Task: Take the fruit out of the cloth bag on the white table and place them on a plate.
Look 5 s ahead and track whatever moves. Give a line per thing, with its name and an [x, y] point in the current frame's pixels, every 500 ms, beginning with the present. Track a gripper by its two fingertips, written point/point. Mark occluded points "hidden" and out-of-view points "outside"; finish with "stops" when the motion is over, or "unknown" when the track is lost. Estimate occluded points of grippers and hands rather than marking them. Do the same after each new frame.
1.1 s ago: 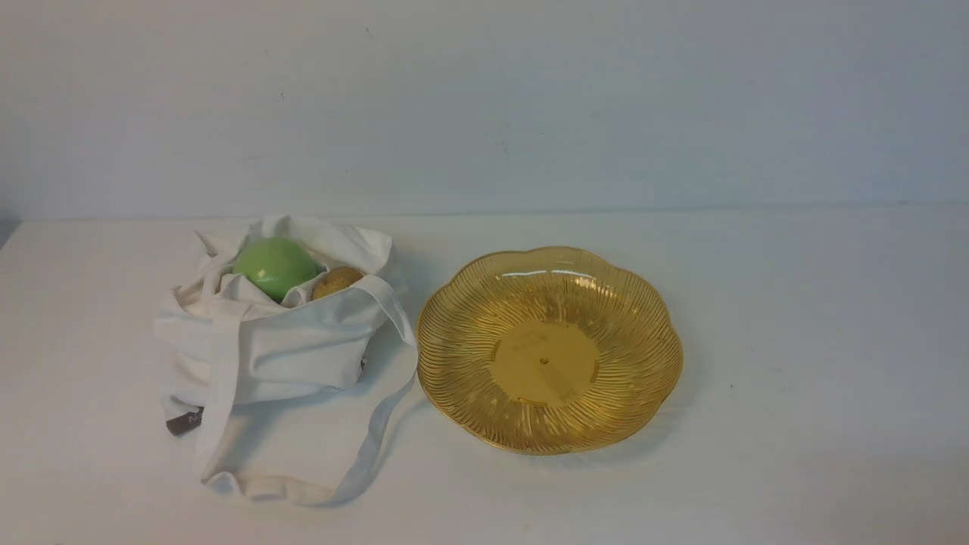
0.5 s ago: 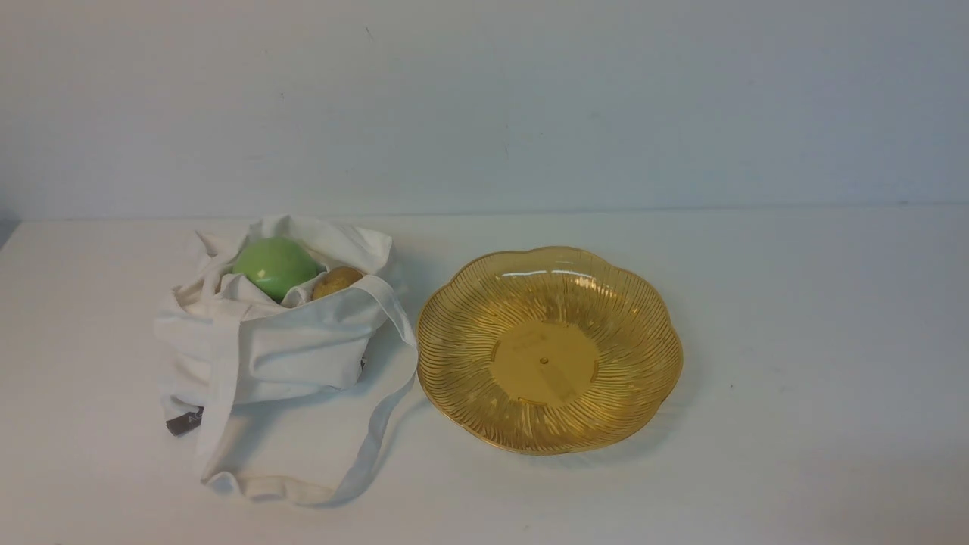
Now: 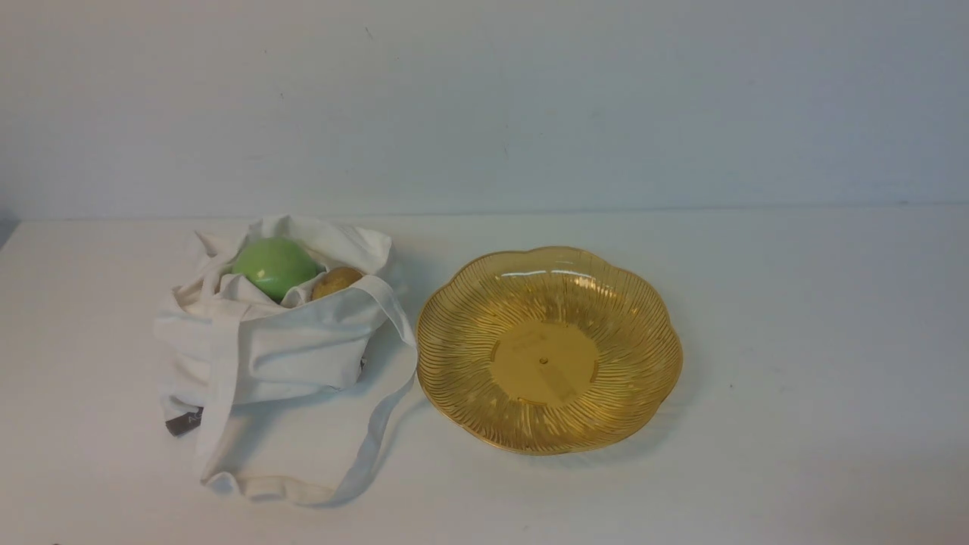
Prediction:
green apple: [276, 271] [276, 271] [276, 271] [276, 271] [276, 271] [276, 271] [276, 271] [275, 271] [274, 273] [267, 273] [269, 243]
robot's left gripper: outside [35, 482]/[35, 482] outside outside [122, 332]/[122, 332] [233, 225]/[235, 225] [239, 217]/[302, 224] [242, 244]/[309, 254] [238, 253]/[304, 267] [246, 260]/[302, 273] [212, 195]/[277, 209]

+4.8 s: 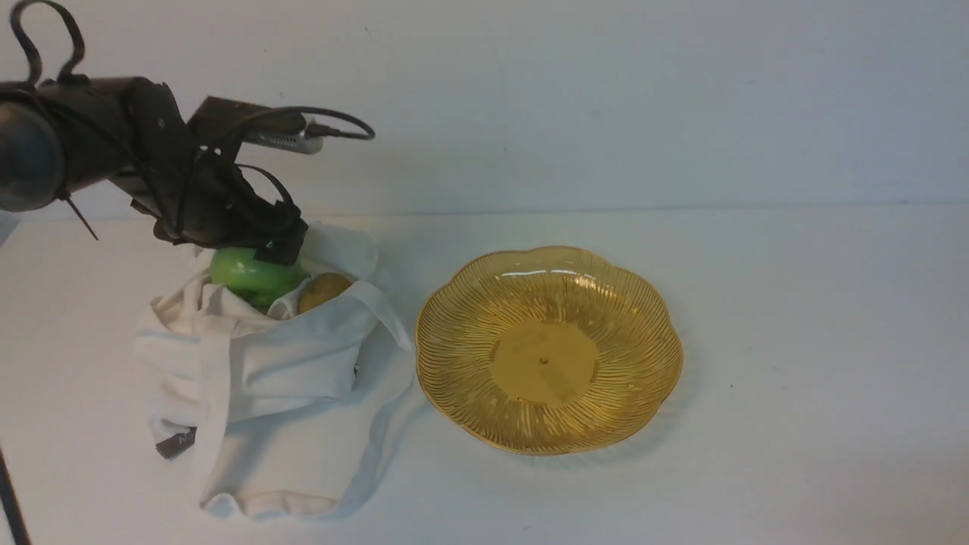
green apple: [256, 271] [295, 188] [428, 301] [509, 372] [517, 376] stops
robot's left gripper: [229, 237]/[289, 250] [262, 154]/[330, 160] [487, 287]/[542, 318] [489, 329]/[548, 363] [416, 212]/[435, 222] [174, 149]/[174, 149] [66, 412]/[66, 412] [10, 426]/[10, 426] [32, 511]/[32, 511] outside outside

